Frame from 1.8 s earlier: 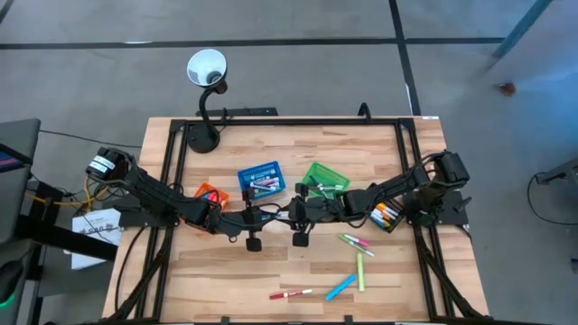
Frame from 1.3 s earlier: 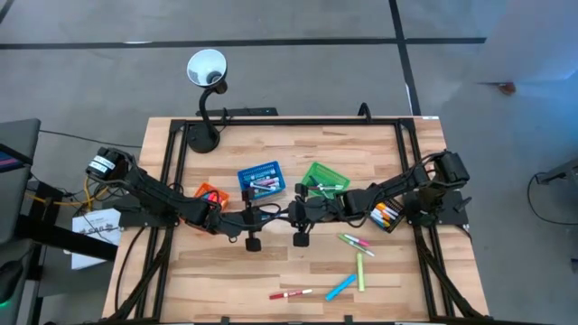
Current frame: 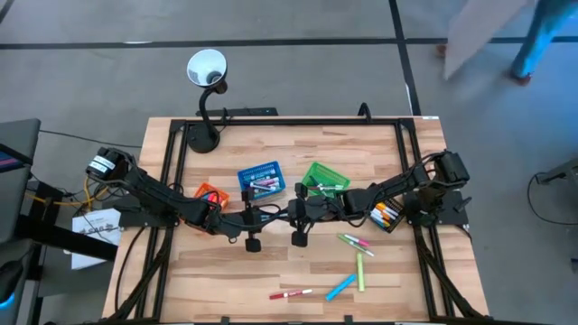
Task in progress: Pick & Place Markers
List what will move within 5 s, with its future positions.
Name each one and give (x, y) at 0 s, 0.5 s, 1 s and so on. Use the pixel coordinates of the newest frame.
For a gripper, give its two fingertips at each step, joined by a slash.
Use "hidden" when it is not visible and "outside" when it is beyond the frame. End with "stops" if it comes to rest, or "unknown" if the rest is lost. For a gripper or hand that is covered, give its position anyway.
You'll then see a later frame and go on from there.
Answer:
white marker with blue cap: (281, 216) (280, 216) (295, 200) (319, 191) hidden hidden hidden (330, 184) stops
robot's right gripper: (276, 219)/(276, 217) (277, 218)/(277, 217) (292, 203)/(292, 202) (330, 183)/(331, 182) (327, 185)/(329, 183) (325, 188)/(331, 181) (325, 189)/(331, 181) (316, 218)/(320, 210) (321, 252)/(322, 243) (323, 268)/(324, 260) (341, 247)/(343, 241)

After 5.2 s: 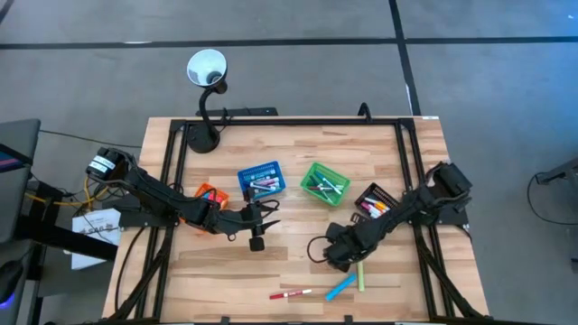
white marker with green cap: hidden (355, 244) (355, 243) (353, 241) (350, 240) hidden hidden hidden hidden (329, 187) (330, 187)
robot's left gripper: (278, 211)/(280, 220) (279, 210)/(281, 220) (279, 210)/(281, 220) (280, 210)/(281, 220) (278, 205)/(280, 215) (268, 191)/(271, 200) (268, 189)/(271, 198) (267, 191)/(270, 200) (270, 209)/(270, 218) (259, 257)/(256, 267) (275, 273)/(272, 283)
robot's right gripper: (342, 245)/(345, 240) (346, 242)/(349, 237) (353, 238)/(358, 234) (352, 238)/(357, 235) (345, 236)/(346, 235) (315, 198)/(316, 197) (319, 183)/(320, 181) (323, 186)/(326, 183) (317, 196)/(322, 186) (324, 223)/(326, 213) (320, 251)/(319, 242)

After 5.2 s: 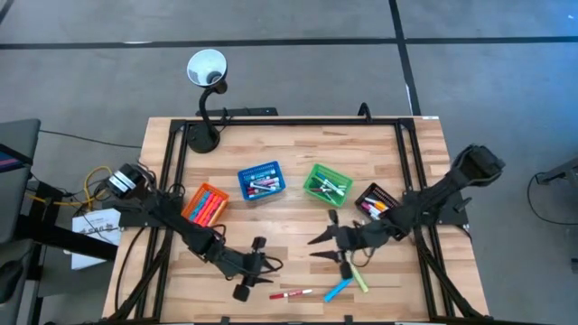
red and white marker: (291, 293) (291, 293) (291, 293) (291, 292) (290, 289) (284, 271) (310, 218) (326, 187) stops
robot's left gripper: (276, 273)/(272, 282) (278, 264)/(276, 274) (278, 251)/(277, 261) (266, 232)/(264, 242) (266, 225)/(265, 235) (266, 225)/(265, 235) (266, 223)/(265, 233) (268, 214)/(268, 224) (268, 209)/(269, 218) (269, 212)/(269, 221) (274, 218)/(272, 228)
robot's right gripper: (312, 255)/(310, 246) (297, 296)/(294, 287) (296, 295)/(294, 286) (297, 294)/(296, 285) (295, 288)/(295, 283) (288, 275)/(288, 272) (314, 199)/(315, 197) (331, 193)/(333, 191) (327, 194)/(330, 191) (324, 204)/(329, 196) (331, 211)/(334, 205)

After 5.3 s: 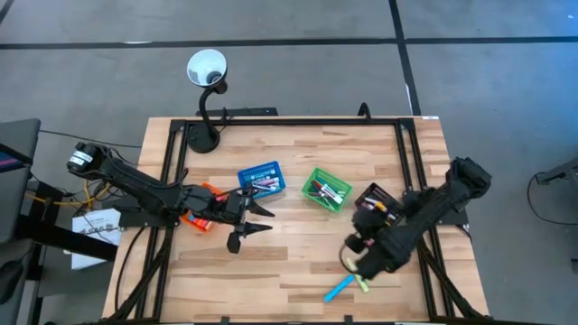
robot's left gripper: (275, 216)/(273, 226) (279, 196)/(278, 206) (279, 179)/(280, 189) (279, 180)/(280, 190) (279, 187)/(279, 197) (279, 190)/(278, 200) (279, 190)/(278, 200) (279, 191)/(278, 201) (277, 201)/(276, 211) (271, 224)/(269, 235) (249, 196)/(249, 207)
robot's right gripper: (358, 211)/(363, 207) (365, 228)/(371, 225) (358, 233)/(364, 231) (360, 232)/(365, 231) (362, 233)/(368, 231) (360, 230)/(361, 229) (362, 208)/(363, 207) (379, 207)/(382, 206) (376, 208)/(384, 203) (347, 204)/(354, 196) (350, 237)/(356, 229)

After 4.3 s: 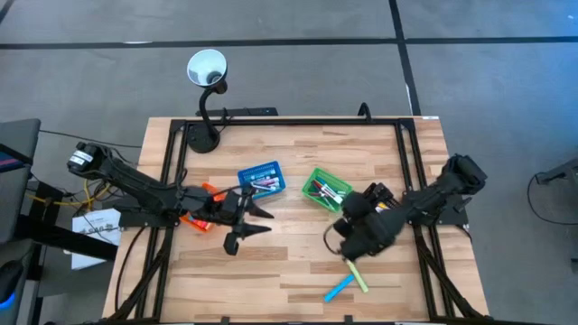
yellow-green highlighter: (357, 275) (357, 275) (357, 275) (357, 275) hidden hidden (303, 206) (300, 202) (298, 200) (295, 198) (291, 201)
robot's left gripper: (274, 217)/(271, 227) (259, 205)/(259, 215) (245, 192)/(245, 203) (250, 189)/(251, 199) (252, 186)/(254, 196) (252, 186)/(254, 196) (253, 193)/(254, 203) (275, 199)/(275, 209) (290, 204)/(289, 214) (293, 203)/(292, 213) (293, 199)/(293, 209)
robot's right gripper: (352, 200)/(360, 193) (354, 226)/(361, 217) (347, 260)/(354, 254) (350, 275)/(356, 271) (347, 270)/(353, 265) (344, 261)/(346, 259) (301, 215)/(303, 211) (297, 199)/(298, 194) (294, 205)/(294, 200) stops

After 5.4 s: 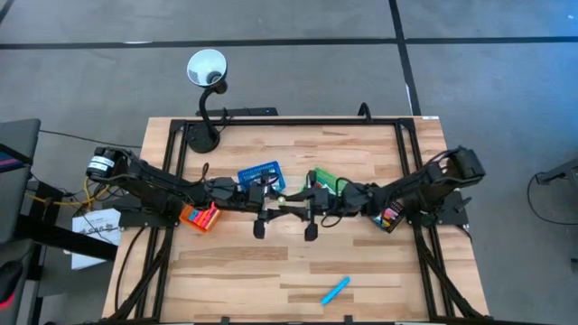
yellow-green highlighter: (282, 202) (286, 200) (284, 200) (278, 196) (239, 186) (210, 195) (211, 202) (212, 209) stops
robot's left gripper: (293, 200)/(293, 210) (293, 200)/(293, 210) (293, 202)/(293, 208) (293, 203)/(293, 208) (234, 189)/(236, 192) (206, 206)/(209, 208) (206, 211)/(211, 215) (238, 196)/(240, 202) (249, 188)/(250, 194) stops
robot's right gripper: (279, 205)/(279, 200) (284, 204)/(284, 199) (283, 202)/(283, 197) (283, 211)/(283, 197) (294, 211)/(296, 195) (294, 211)/(295, 194) (293, 208)/(295, 192) (303, 241)/(301, 224) (329, 304)/(321, 289) (334, 302)/(325, 287) (334, 300)/(326, 287)

